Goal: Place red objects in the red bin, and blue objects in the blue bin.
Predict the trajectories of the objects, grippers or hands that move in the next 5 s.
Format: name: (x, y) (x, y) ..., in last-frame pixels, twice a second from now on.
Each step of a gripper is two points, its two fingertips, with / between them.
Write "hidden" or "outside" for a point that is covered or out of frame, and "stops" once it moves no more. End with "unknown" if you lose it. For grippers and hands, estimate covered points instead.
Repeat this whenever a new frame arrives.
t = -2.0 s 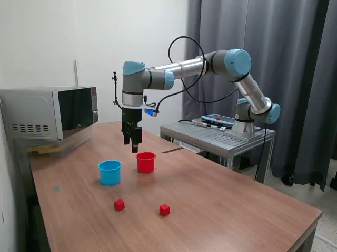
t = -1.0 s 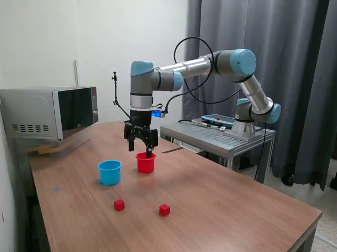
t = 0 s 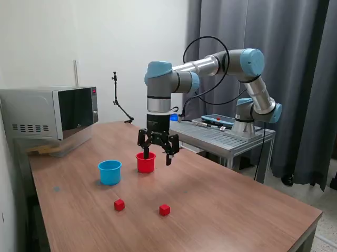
gripper: (147, 159)/(168, 165) (153, 161)/(175, 166) (157, 163)/(180, 167) (154, 163)/(177, 168) (154, 168)/(174, 174) (158, 177)/(177, 185) (164, 190)/(182, 200) (165, 202)/(182, 213) (164, 204)/(179, 216) (161, 202)/(175, 214) (166, 209)/(166, 209)

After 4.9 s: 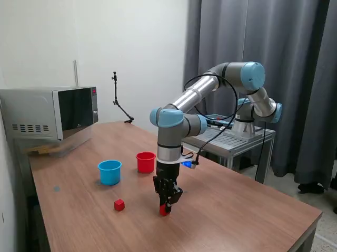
red cube: (165, 210) (165, 205) (164, 198) (161, 186) (158, 173) (157, 164) (158, 158) (156, 154) (153, 151) (150, 149) (148, 149)
gripper: (166, 210)/(166, 210) (166, 204)/(166, 204) (166, 198)/(166, 198) (162, 186)/(162, 186) (158, 172)/(158, 172) (157, 164)/(157, 164) (159, 158)/(159, 158) (158, 152)/(158, 152) (155, 148)/(155, 148) (150, 149)/(150, 149) (148, 148)/(148, 148)

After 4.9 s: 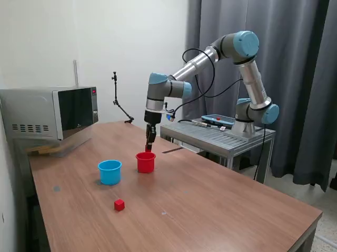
gripper: (148, 148)/(148, 148) (148, 149)/(148, 149) (147, 145)/(148, 149) (146, 142)/(148, 148) (147, 139)/(149, 146) (144, 133)/(146, 139) (138, 126)/(140, 132) (131, 127)/(132, 133) (126, 130)/(128, 136) (126, 135)/(130, 142) (126, 141)/(131, 149)

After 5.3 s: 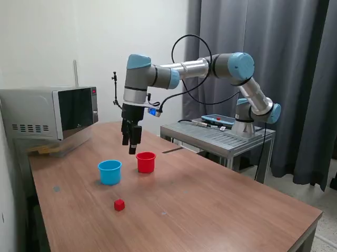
gripper: (126, 146)/(132, 154) (124, 155)/(132, 164) (118, 161)/(126, 170) (117, 170)/(125, 180) (119, 177)/(129, 186) (117, 180)/(129, 189) (112, 187)/(124, 197) (112, 192)/(123, 203) (113, 197)/(125, 208) (115, 199)/(129, 209) (114, 198)/(129, 208)

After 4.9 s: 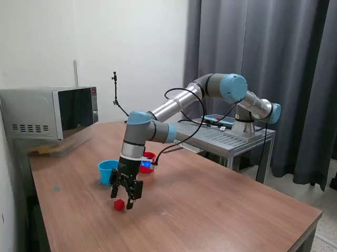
red cube: (120, 205) (120, 205) (120, 205) (120, 202) (123, 187) (132, 175) (137, 168) (143, 160) (146, 154) (147, 149) (148, 145)
gripper: (114, 198)/(129, 209) (114, 198)/(128, 208) (120, 207)/(120, 207) (120, 203)/(120, 203) (123, 190)/(123, 190) (132, 177)/(132, 177) (141, 170)/(141, 170) (147, 163)/(147, 163) (145, 154)/(145, 154) (145, 148)/(145, 148) (147, 145)/(147, 145)

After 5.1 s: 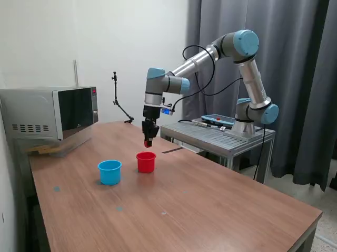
gripper: (148, 145)/(148, 145) (149, 147)/(149, 147) (147, 149)/(147, 149) (147, 150)/(147, 150) (145, 145)/(151, 150) (147, 143)/(153, 148) (156, 133)/(163, 138) (165, 111)/(173, 114) (183, 93)/(193, 94) (197, 81)/(210, 81) (219, 79)/(234, 79)

